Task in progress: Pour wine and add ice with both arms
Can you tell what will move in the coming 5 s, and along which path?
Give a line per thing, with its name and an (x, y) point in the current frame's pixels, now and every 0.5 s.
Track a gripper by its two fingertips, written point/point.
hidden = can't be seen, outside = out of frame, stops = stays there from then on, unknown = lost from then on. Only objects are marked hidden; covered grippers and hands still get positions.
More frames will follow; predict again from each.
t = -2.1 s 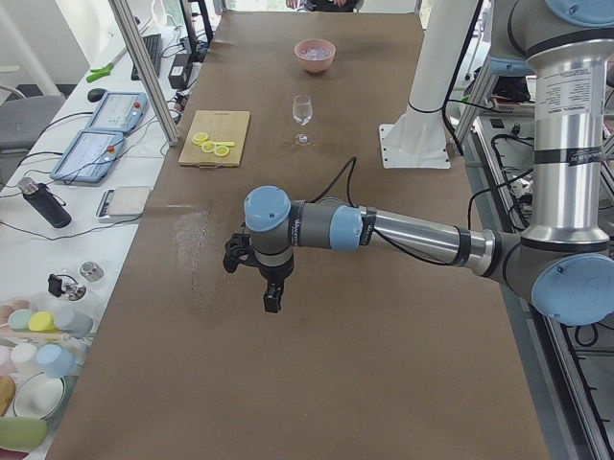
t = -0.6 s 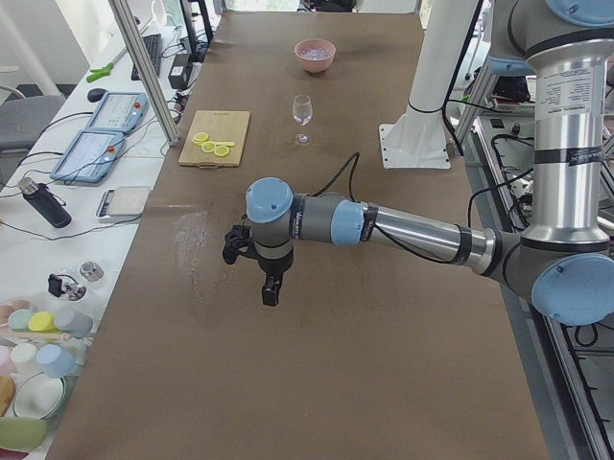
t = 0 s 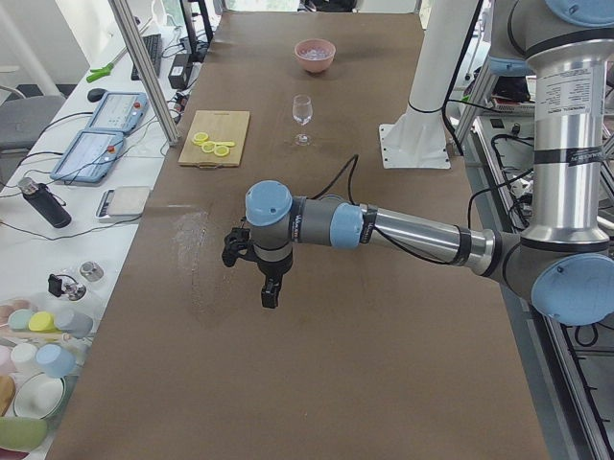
robot's left gripper: (274, 304)/(283, 272) (264, 298)/(274, 267) (239, 286)/(254, 257) (218, 282)/(238, 256) (209, 256)/(231, 232) (225, 220)/(245, 197) (246, 196)/(262, 174) (258, 188)/(271, 168) (268, 193)/(281, 175) (279, 200)/(289, 181) (282, 199)/(289, 180)

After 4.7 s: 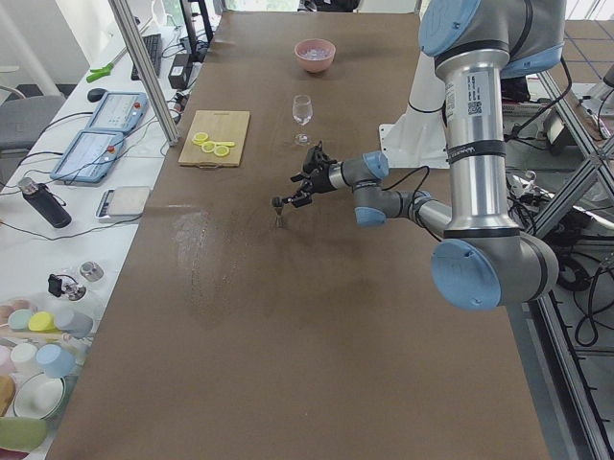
robot's left gripper: (282, 200)/(290, 181) (281, 201)/(288, 181) (279, 205)/(285, 186) (278, 209)/(284, 190) (276, 213)/(282, 195) (274, 214)/(280, 195) (273, 215)/(278, 195) (269, 216)/(274, 196) (268, 223)/(273, 204) stops

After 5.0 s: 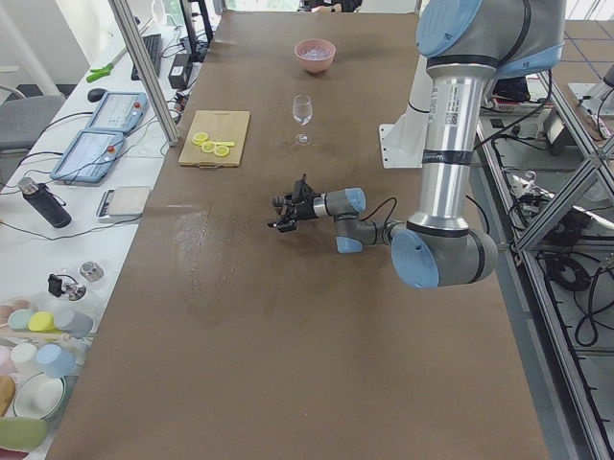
steel jigger: (278, 213) (277, 208) (276, 203) (278, 191) (284, 170) (290, 150) (291, 132) (287, 117) (288, 113) (291, 111) (296, 111)
robot's left gripper: (268, 224)/(273, 205) (267, 222)/(271, 207) (267, 212)/(269, 208) (268, 196)/(269, 191) (274, 176)/(276, 172) (281, 148)/(285, 145) (288, 131)/(292, 129) (283, 119)/(287, 118) (280, 117)/(285, 117) (286, 115)/(291, 115) (287, 117)/(292, 117)

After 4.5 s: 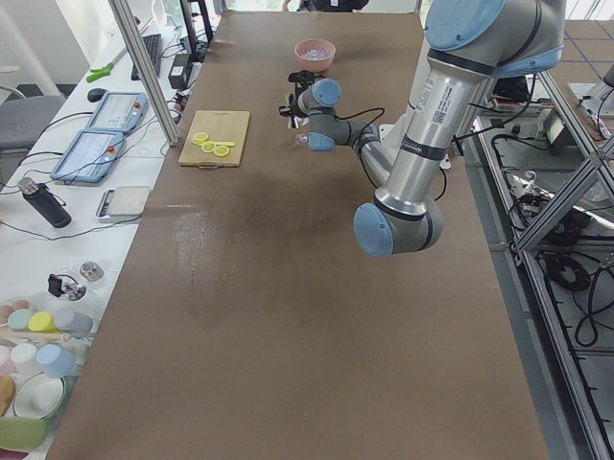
steel jigger: (292, 111) (296, 111) (301, 111) (305, 110) (305, 109) (306, 109) (306, 108) (305, 106) (304, 104) stops
robot's left gripper: (286, 115)/(291, 115) (288, 118)/(292, 117) (294, 117)/(299, 117) (301, 116)/(306, 115) (302, 114)/(307, 114) (302, 116)/(307, 115) (302, 115)/(307, 115) (301, 113)/(306, 113) stops

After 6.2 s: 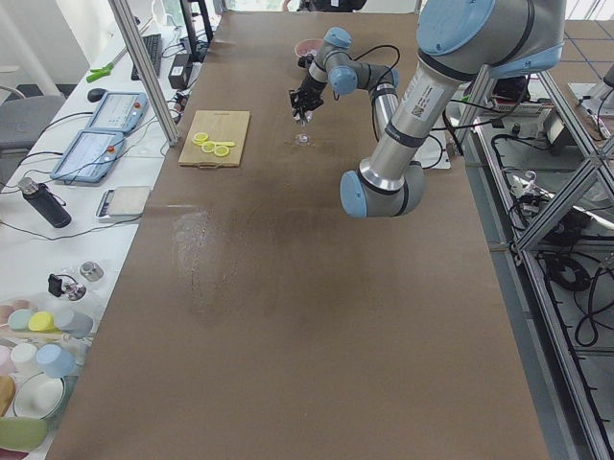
steel jigger: (301, 106) (303, 105) (304, 103) (304, 100) (305, 97) (305, 93) (306, 90) (303, 97) (300, 104) (297, 111) (288, 133)
robot's left gripper: (294, 116)/(299, 117) (298, 113)/(303, 114) (299, 109)/(303, 111) (299, 108)/(303, 109) (298, 106)/(303, 108) (298, 105)/(302, 106) (299, 98)/(304, 100) (300, 94)/(304, 95) (297, 95)/(302, 95) (291, 115)/(296, 114) (294, 138)/(298, 136)

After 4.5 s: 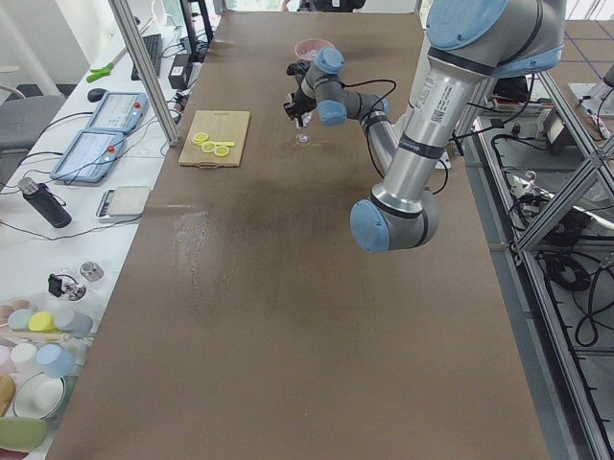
steel jigger: (296, 111) (287, 136) (277, 161) (268, 182) (264, 191) (276, 192) (281, 195) (283, 198) (286, 200) (286, 197) (287, 195)
robot's left gripper: (291, 117)/(296, 116) (294, 140)/(298, 138) (281, 170)/(286, 168) (261, 183)/(264, 180) (255, 197)/(258, 193) (269, 198)/(272, 195) (276, 199)/(279, 196) (278, 201)/(281, 198) (279, 204)/(282, 201) (281, 202)/(284, 199) (281, 198)/(285, 194)

